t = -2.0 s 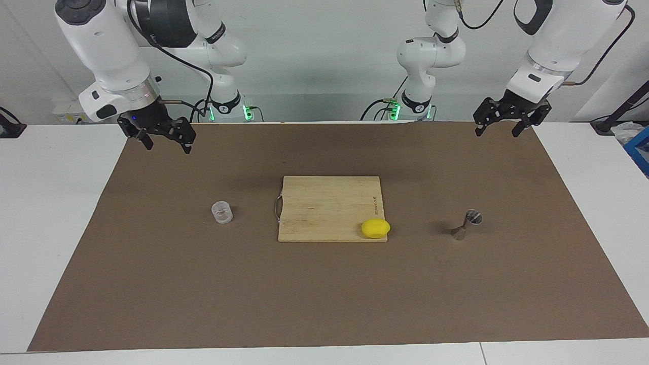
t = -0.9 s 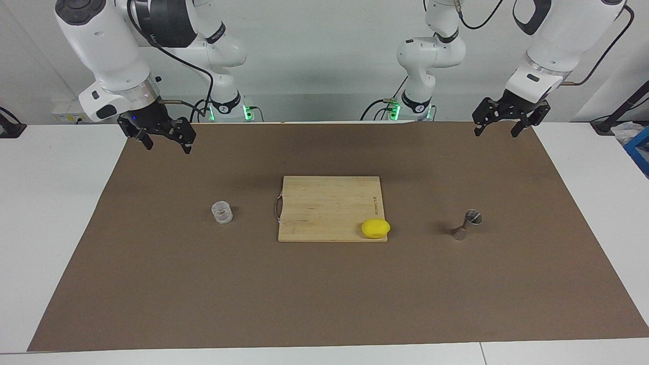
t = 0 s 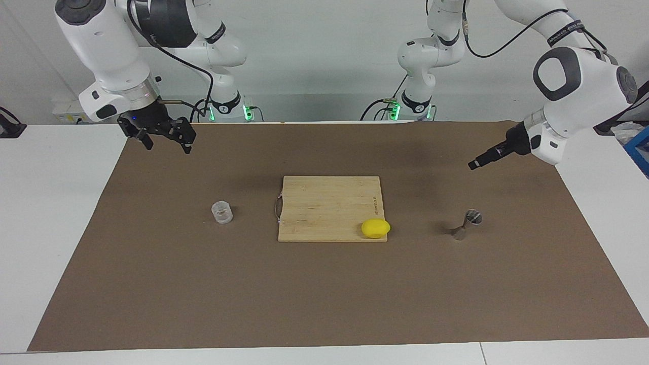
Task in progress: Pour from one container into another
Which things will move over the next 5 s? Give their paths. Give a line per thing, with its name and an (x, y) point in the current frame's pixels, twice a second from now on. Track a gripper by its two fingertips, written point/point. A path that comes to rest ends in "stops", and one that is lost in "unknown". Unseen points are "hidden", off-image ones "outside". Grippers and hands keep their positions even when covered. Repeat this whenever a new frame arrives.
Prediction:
metal jigger: (467, 225) (467, 225) (467, 225) (467, 225) (467, 225) (467, 225) (467, 225) (463, 226) (417, 218) (384, 211) (348, 204)
robot's left gripper: (472, 166)/(489, 157) (487, 191)/(478, 173) (497, 208)/(472, 187) (492, 218)/(467, 198) (489, 224)/(462, 205) (485, 225)/(461, 209) (479, 224)/(465, 214) (471, 224)/(458, 213) (430, 218)/(418, 205) (379, 209)/(369, 195) (333, 203)/(324, 189)

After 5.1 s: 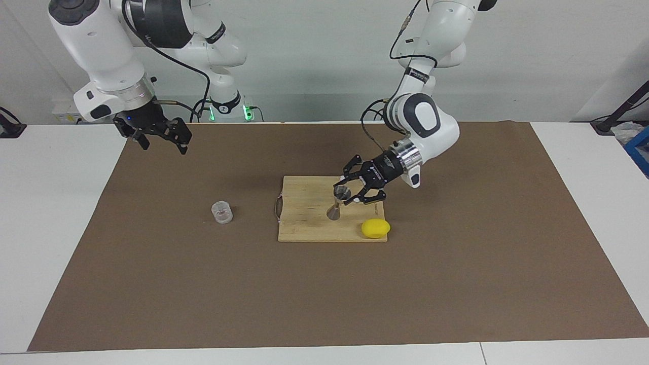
metal jigger: (338, 203) (306, 204) (302, 208) stops
small clear cup: (222, 212) (222, 212) (222, 212) (222, 212) (222, 212) (222, 212) (222, 212) (223, 211) (233, 207) (251, 203) (269, 202)
robot's left gripper: (325, 203)/(316, 190) (304, 207)/(296, 193) (307, 212)/(299, 198) (308, 213)/(300, 200) (316, 218)/(301, 196) (317, 215)/(301, 191) (342, 206)/(319, 183) (395, 215)/(371, 198) (435, 224)/(419, 210) (449, 209)/(457, 192) (465, 181)/(492, 173)
robot's right gripper: (144, 148)/(179, 152) (157, 149)/(184, 161) (182, 162)/(195, 183) (199, 188)/(200, 214) (201, 197)/(200, 222) (210, 204)/(209, 228) (221, 204)/(220, 227) (225, 207)/(225, 224) (231, 206)/(230, 219) (255, 202)/(256, 216) (265, 201)/(265, 215)

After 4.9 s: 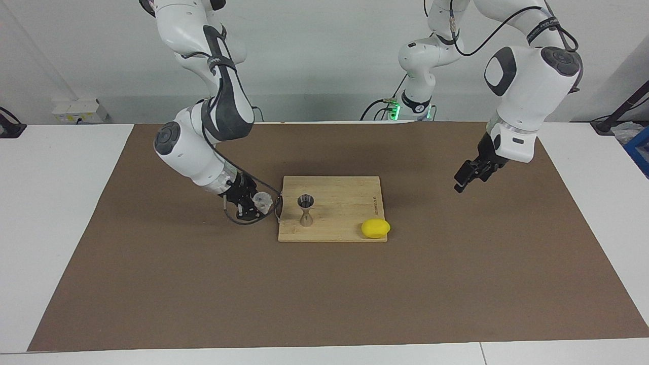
small clear cup: (263, 203) (284, 200) (285, 199) (284, 200) (283, 201) (283, 201) stops
robot's left gripper: (460, 190)/(482, 179) (473, 160)/(504, 159) (489, 133)/(523, 132) (487, 134)/(520, 133) (483, 132)/(517, 132) (487, 127)/(521, 126) stops
robot's right gripper: (261, 202)/(261, 216) (281, 199)/(282, 213) (280, 196)/(283, 210) (281, 196)/(285, 209) (281, 197)/(286, 210) stops

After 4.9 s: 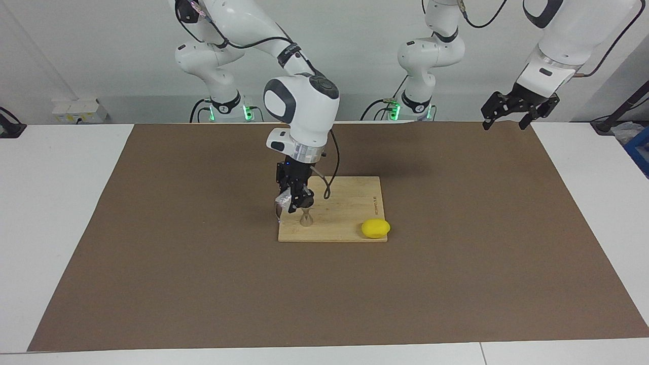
small clear cup: (287, 198) (288, 198) (284, 201) (276, 202) (248, 204) (220, 207) (212, 207) stops
robot's right gripper: (282, 200)/(290, 211) (285, 198)/(292, 210) (281, 199)/(285, 212) (273, 201)/(273, 216) (246, 203)/(245, 217) (224, 205)/(223, 218) (216, 205)/(214, 217) (209, 200)/(205, 222) (183, 192)/(180, 214) (194, 182)/(211, 197) (172, 169)/(202, 176)

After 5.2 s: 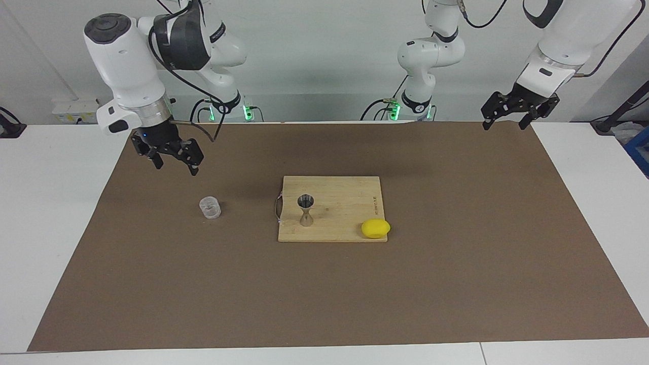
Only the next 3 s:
robot's right gripper: (158, 165)/(192, 171) (148, 150)/(184, 154) (149, 142)/(186, 144) (152, 140)/(189, 142) stops

